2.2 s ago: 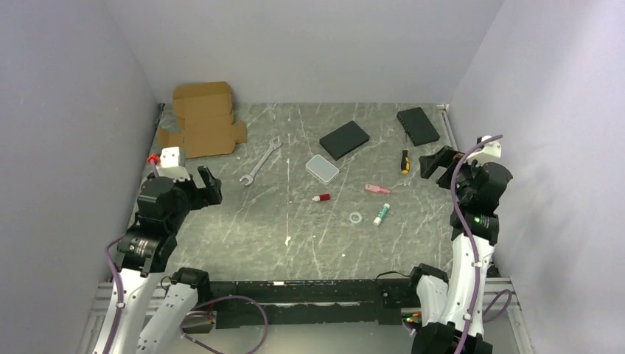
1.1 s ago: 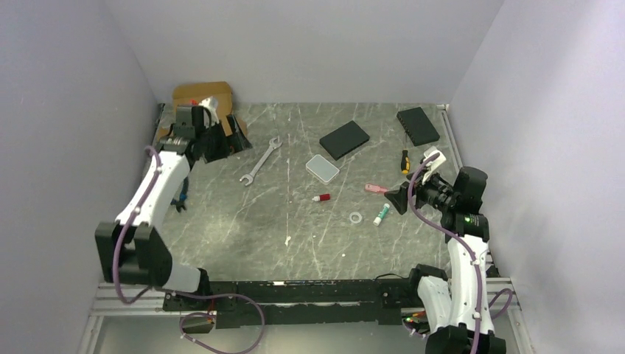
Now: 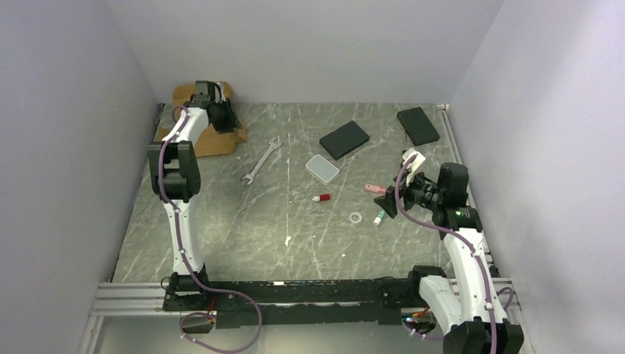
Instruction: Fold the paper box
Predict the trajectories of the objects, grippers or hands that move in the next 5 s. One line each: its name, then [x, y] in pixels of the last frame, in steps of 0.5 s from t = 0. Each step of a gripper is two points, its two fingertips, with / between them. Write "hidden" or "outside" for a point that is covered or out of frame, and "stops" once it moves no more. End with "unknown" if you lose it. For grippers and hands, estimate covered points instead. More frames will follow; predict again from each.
brown cardboard box: [202, 122] [200, 121] [205, 133] [236, 168] [265, 190] [278, 194] stops
robot's left gripper: [234, 131]/[241, 128] [240, 133]/[240, 133] [229, 123]/[229, 123] [259, 165]/[259, 165] [290, 192]/[290, 192] [292, 197]/[313, 196] [226, 170]/[250, 163] [229, 162]/[244, 153] [243, 169]/[249, 164] [249, 168]/[253, 164] [255, 166]/[255, 166]
robot's right gripper: [375, 199]/[394, 179] [374, 200]/[392, 180] [373, 200]/[391, 180] [373, 200]/[391, 180] [372, 201]/[390, 182] [370, 202]/[386, 184] [366, 205]/[380, 187] stops

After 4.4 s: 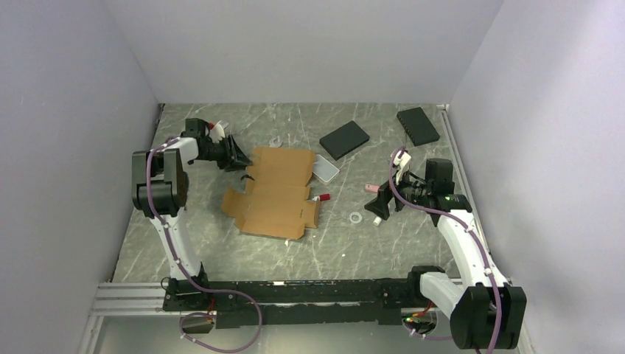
robot's left gripper: [248, 167]/[253, 164] [255, 166]/[255, 166] [253, 154]/[253, 154] [244, 170]/[244, 170] [245, 176]/[245, 176] [243, 182]/[243, 182] [242, 183]/[242, 183] [246, 185]/[253, 186] [239, 189]/[256, 189] [229, 184]/[250, 184] [227, 180]/[252, 184]
robot's right gripper: [365, 205]/[380, 188] [366, 205]/[381, 188] [362, 206]/[376, 189] [336, 212]/[348, 197] [313, 204]/[332, 192] [316, 199]/[322, 196] [323, 191]/[324, 191] [330, 190]/[330, 189] [330, 193]/[330, 193] [331, 193]/[331, 193] [335, 191]/[335, 191]

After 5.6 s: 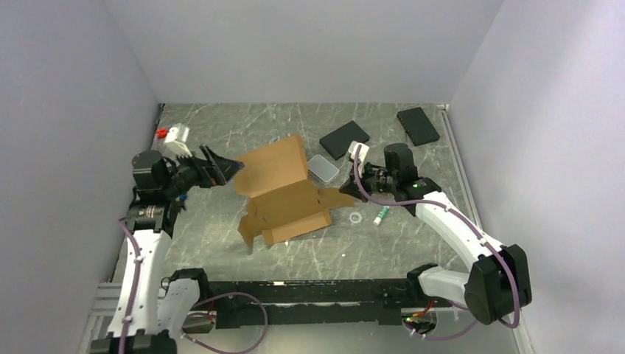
brown cardboard box: [285, 193] [284, 192] [284, 192] [285, 192] [286, 194] [287, 200] [288, 210] [288, 219] [289, 231] [288, 227] [286, 211]
robot's left gripper: [224, 165]/[242, 163] [225, 172]/[231, 161] [241, 165]/[243, 158] [252, 166]/[253, 165] [251, 169]/[251, 169] [255, 181]/[255, 181] [266, 196]/[266, 196] [271, 204]/[271, 204] [269, 205]/[269, 205] [267, 202]/[267, 202] [265, 187]/[265, 187]
robot's right gripper: [340, 189]/[340, 189] [341, 189]/[341, 189] [341, 190]/[341, 190] [341, 190]/[341, 190] [341, 188]/[341, 188] [340, 189]/[340, 189] [336, 193]/[336, 193] [332, 201]/[333, 199] [332, 210]/[334, 200] [329, 212]/[332, 207] [328, 186]/[328, 186]

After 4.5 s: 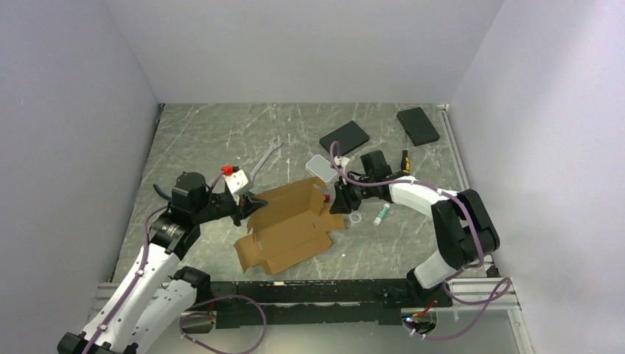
brown cardboard box: [288, 227] [286, 209] [283, 201] [279, 208] [279, 211] [284, 207] [288, 207] [288, 213] stops
robot's left gripper: [267, 202]/[267, 202] [265, 186]/[265, 186] [264, 189]/[264, 189] [265, 197]/[265, 197] [264, 200]/[264, 200] [262, 198]/[262, 198] [269, 196]/[269, 196] [272, 205]/[272, 205] stops
robot's right gripper: [330, 211]/[332, 208] [328, 183]/[328, 183] [326, 182]/[326, 182] [322, 193]/[322, 192] [321, 199]/[321, 199] [329, 192]/[329, 192] [333, 192]/[333, 192] [328, 199]/[328, 199] [325, 205]/[325, 204] [324, 216]/[325, 212] [322, 221]/[323, 214]

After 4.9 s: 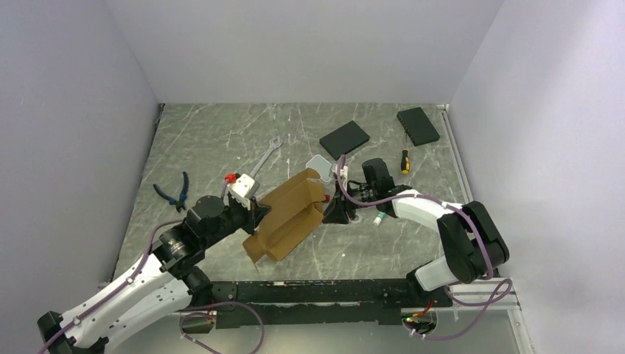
brown cardboard box: [286, 215] [286, 215] [287, 216] [287, 216] [286, 216] [285, 217] [284, 218] [283, 220] [281, 222] [279, 224] [277, 226]
robot's right gripper: [322, 221]/[323, 214] [324, 217]/[326, 210] [336, 198]/[339, 192] [323, 193]/[328, 185] [320, 202]/[324, 190] [321, 210]/[322, 196] [319, 213]/[318, 196] [317, 213]/[315, 197] [317, 218]/[316, 203] [310, 218]/[310, 204] [310, 219]/[309, 205]

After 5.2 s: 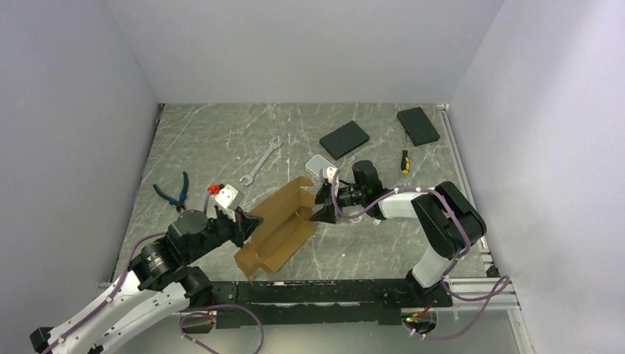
robot's left gripper: [263, 218]/[263, 218] [264, 218]/[264, 218] [263, 220]/[263, 220] [268, 222]/[268, 222] [264, 222]/[264, 222] [265, 223]/[265, 223] [264, 223]/[264, 223] [264, 222]/[264, 222] [265, 222]/[265, 222] [266, 222]/[266, 222] [250, 218]/[263, 225]
robot's right gripper: [309, 219]/[309, 204] [308, 222]/[308, 209] [307, 220]/[307, 208] [309, 228]/[308, 213] [310, 225]/[310, 212] [308, 226]/[307, 216] [307, 228]/[306, 218] [303, 224]/[304, 213] [301, 219]/[302, 213] [300, 213]/[300, 213] [302, 204]/[302, 204]

